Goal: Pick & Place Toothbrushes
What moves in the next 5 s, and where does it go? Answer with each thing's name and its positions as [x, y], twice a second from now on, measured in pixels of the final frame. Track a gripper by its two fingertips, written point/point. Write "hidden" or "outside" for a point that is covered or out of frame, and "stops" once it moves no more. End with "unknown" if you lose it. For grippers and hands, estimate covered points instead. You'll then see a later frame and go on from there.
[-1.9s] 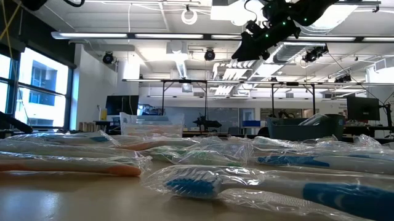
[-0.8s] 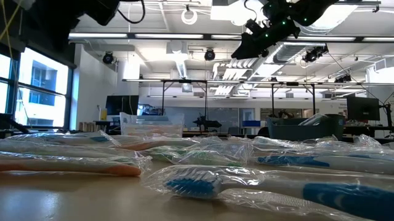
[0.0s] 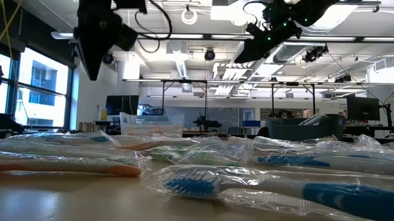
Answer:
robot's left gripper: [93, 81]/[93, 81] [106, 99]/[106, 99] [107, 101]/[107, 101] [112, 101]/[112, 101] [123, 102]/[123, 102] [116, 103]/[116, 103] [139, 97]/[139, 97] [156, 88]/[157, 88] [150, 68]/[150, 68] [148, 76]/[148, 76] [140, 84]/[140, 84]
robot's right gripper: [236, 63]/[240, 63] [240, 68]/[245, 68] [241, 69]/[246, 69] [241, 69]/[246, 69] [241, 69]/[246, 69] [242, 70]/[247, 72] [239, 65]/[244, 67] [235, 60]/[237, 62] [236, 59]/[236, 59] stops

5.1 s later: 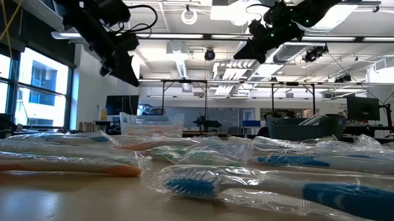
wrapped orange and white toothbrush: hidden hidden hidden hidden hidden hidden hidden hidden [115, 126] [141, 96] [161, 83]
robot's left gripper: [138, 85]/[138, 85] [135, 94]/[136, 94] [124, 116]/[123, 117] [115, 122]/[112, 124] [112, 135]/[108, 137] [111, 140]/[106, 142] [110, 141]/[106, 143] [106, 142]/[104, 143] [112, 126]/[112, 126] [141, 94]/[141, 94] [163, 79]/[163, 79]

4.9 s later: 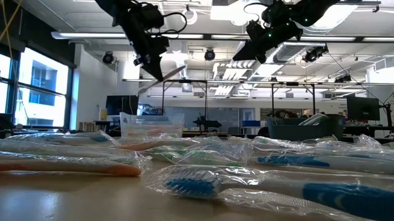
wrapped orange and white toothbrush: [161, 80] [160, 94] [153, 103] [151, 108] [151, 114] [151, 119] [151, 127] stops
robot's left gripper: [161, 80]/[162, 80] [160, 94]/[160, 94] [154, 104]/[154, 104] [151, 109]/[151, 109] [150, 118]/[151, 118] [150, 119]/[151, 119] [149, 119]/[153, 120] [149, 119]/[153, 120] [149, 119]/[153, 120] [158, 106]/[163, 105] [157, 79]/[161, 77]

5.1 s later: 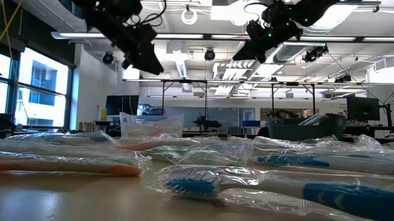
robot's left gripper: [159, 74]/[163, 71] [161, 69]/[165, 65] [162, 68]/[167, 63] [160, 73]/[164, 69] [140, 97]/[145, 94] [128, 125]/[133, 124] [121, 140]/[126, 139] [121, 139]/[126, 140] [119, 146]/[124, 146] [121, 148]/[122, 148] [127, 129]/[127, 128]

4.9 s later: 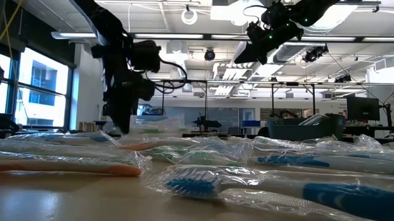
wrapped green and white toothbrush: [147, 130] [159, 102] [171, 73] [175, 50] [175, 48] [175, 48] [179, 48] [192, 47] [198, 41] stops
robot's left gripper: [125, 134]/[125, 133] [138, 107]/[138, 107] [159, 82]/[159, 82] [173, 56]/[173, 56] [171, 59]/[172, 58] [171, 59]/[172, 59] [176, 60]/[176, 59] [189, 58]/[189, 58] [195, 53]/[195, 53] [193, 57]/[194, 57] [190, 61]/[192, 58]
robot's right gripper: [235, 63]/[235, 63] [238, 57]/[238, 57] [239, 58]/[239, 58] [237, 55]/[237, 55] [233, 56]/[233, 56] [220, 57]/[220, 57] [209, 45]/[212, 51] [200, 36]/[202, 44] [197, 33]/[199, 41] [198, 34]/[198, 35] [198, 35]/[198, 35]

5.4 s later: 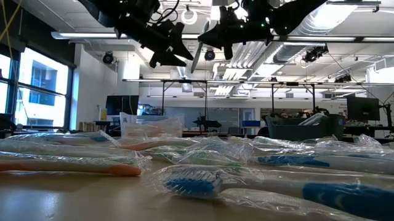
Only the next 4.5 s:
wrapped green and white toothbrush: [200, 45] [238, 64] [275, 82] [298, 99] [309, 117] [309, 118] stops
robot's left gripper: [186, 64]/[193, 59] [172, 59]/[179, 54] [163, 63]/[170, 58] stops
robot's right gripper: [200, 39]/[200, 40] [224, 55]/[224, 55] [271, 81]/[271, 81] [290, 93]/[291, 92] [296, 110]/[297, 110] [295, 112]/[297, 112] [294, 112]/[296, 112] [271, 78]/[272, 79] [259, 66]/[261, 67] [260, 66]/[262, 67]

